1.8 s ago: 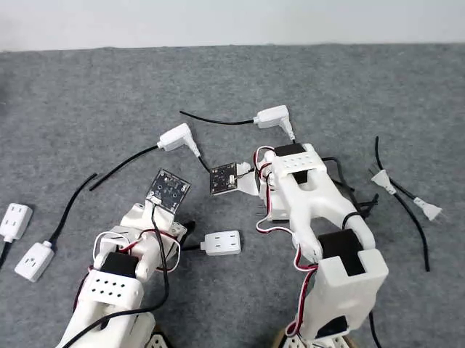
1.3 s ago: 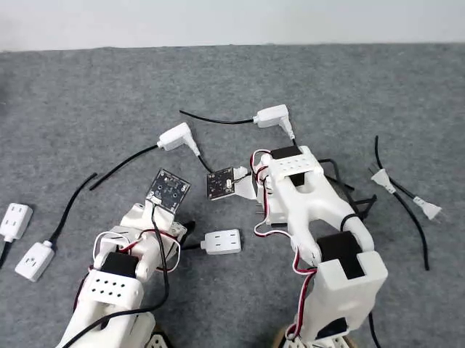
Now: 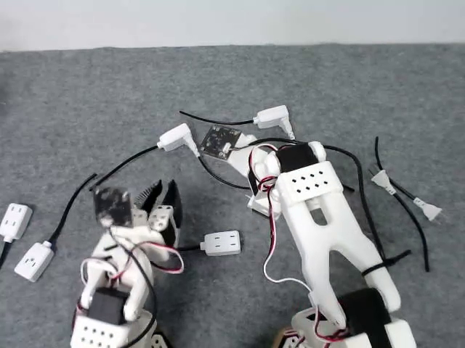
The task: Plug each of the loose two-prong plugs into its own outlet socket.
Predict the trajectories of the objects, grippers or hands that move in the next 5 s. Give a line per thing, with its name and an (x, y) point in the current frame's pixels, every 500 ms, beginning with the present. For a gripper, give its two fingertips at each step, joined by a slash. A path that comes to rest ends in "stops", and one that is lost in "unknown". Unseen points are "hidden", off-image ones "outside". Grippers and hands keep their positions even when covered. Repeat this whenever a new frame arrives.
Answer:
white two-prong plug with black cord: (264, 200) hidden hidden hidden hidden hidden hidden (234, 236) stops
left gripper: (160, 181)/(173, 180) (173, 189)/(195, 189) (185, 197)/(217, 198) (195, 203)/(234, 205) (168, 202)/(209, 192) (140, 209)/(179, 190) (140, 211)/(176, 196) stops
right gripper: (267, 194)/(262, 207) (263, 199)/(258, 211) (260, 203)/(255, 216) (257, 207)/(252, 220) (257, 204)/(252, 217) (241, 206)/(239, 220) (237, 225)/(238, 238) (233, 230)/(235, 242) stops

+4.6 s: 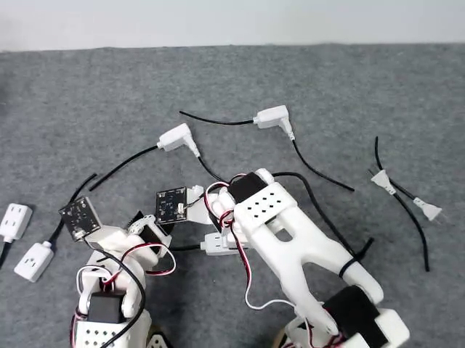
left gripper: (140, 211)/(176, 196) (140, 211)/(176, 196) (140, 211)/(176, 196) (140, 211)/(176, 196) (124, 212)/(169, 201) (130, 217)/(174, 222) (163, 219)/(198, 251) (181, 223)/(209, 262) (200, 226)/(222, 266) (214, 230)/(230, 270) (222, 233)/(228, 254)
right gripper: (233, 231)/(235, 244) (235, 231)/(236, 245) (236, 230)/(238, 246) (237, 217)/(238, 241) (310, 174)/(304, 215) (334, 221)/(357, 218) (328, 229)/(356, 220) (325, 230)/(353, 219) (325, 229)/(353, 218) (328, 229)/(357, 218) (330, 228)/(358, 219)

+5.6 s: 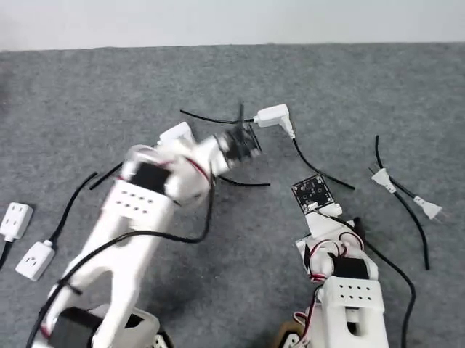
white two-prong plug with black cord: (208, 168) (190, 121) (197, 124) (201, 152) stops
left gripper: (190, 167)/(203, 183) (174, 122)/(189, 137) (177, 115)/(198, 135) (168, 120)/(199, 149) (140, 129)/(177, 159) (72, 178)/(109, 208) (18, 230)/(48, 253) (21, 245)/(52, 267) (22, 247)/(51, 267) (23, 250)/(50, 267) (34, 250)/(58, 268)

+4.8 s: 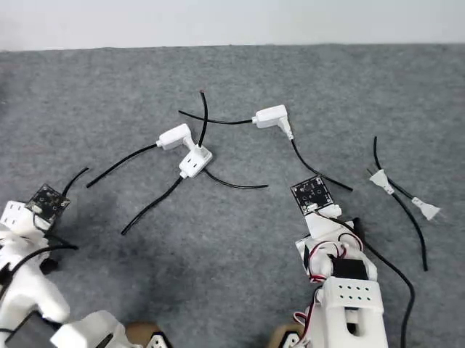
white outlet socket with black cord: (33, 257) (57, 256) (96, 253) (187, 244) (226, 254) (230, 255) (230, 258) (231, 258) (230, 256) (229, 253) (227, 251)
left gripper: (24, 251)/(49, 267) (49, 249)/(70, 269) (89, 244)/(106, 268) (183, 234)/(191, 255) (222, 243)/(230, 266) (226, 245)/(236, 267) (226, 247)/(236, 271) (226, 246)/(237, 271) (226, 244)/(235, 269) (224, 242)/(233, 266) (223, 238)/(231, 264)
right gripper: (330, 228)/(358, 218) (330, 228)/(358, 218) (331, 229)/(360, 219) (342, 231)/(372, 225) (369, 234)/(402, 238) (370, 232)/(404, 235) stops

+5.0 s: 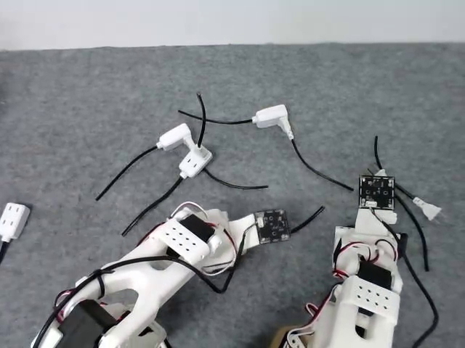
white outlet socket with black cord: (227, 251) (227, 261) (231, 260) (230, 254) (227, 246) (225, 240) stops
left gripper: (223, 238)/(231, 264) (226, 249)/(232, 274) (229, 248)/(234, 273) (227, 239)/(232, 267) (217, 223)/(226, 254) (211, 215)/(223, 245) (167, 217)/(193, 232) (158, 226)/(181, 236) stops
right gripper: (371, 232)/(405, 234) (368, 231)/(402, 233) (367, 231)/(401, 232) (367, 231)/(401, 232) (367, 231)/(401, 232) (368, 228)/(402, 228) (361, 227)/(396, 225) (381, 203)/(414, 202) (381, 187)/(409, 183) (377, 183)/(402, 175) (375, 185)/(393, 175)

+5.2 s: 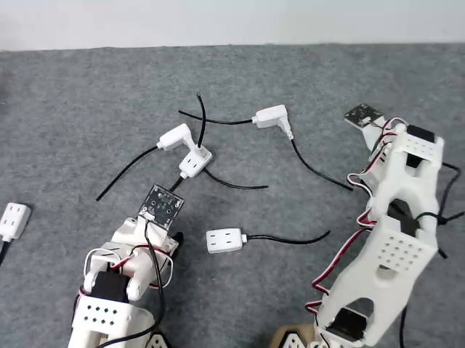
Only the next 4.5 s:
white two-prong plug with black cord: (383, 181) (384, 180) (341, 188) (300, 200) (290, 204) (290, 203) (290, 203) (290, 203) (285, 203) (271, 204)
left gripper: (158, 225)/(182, 233) (158, 225)/(182, 233) (160, 226)/(184, 235) (162, 226)/(185, 236) (162, 226)/(185, 236) (162, 226)/(185, 236) (162, 226)/(185, 236) (162, 226)/(185, 236) (169, 224)/(191, 236) (180, 204)/(205, 211)
right gripper: (376, 186)/(389, 176) (378, 185)/(388, 176) (338, 193)/(343, 182) (298, 206)/(300, 194) (288, 211)/(290, 198) (288, 210)/(289, 197) (289, 210)/(290, 197) (288, 210)/(290, 196) (283, 209)/(285, 196) (268, 210)/(272, 198)

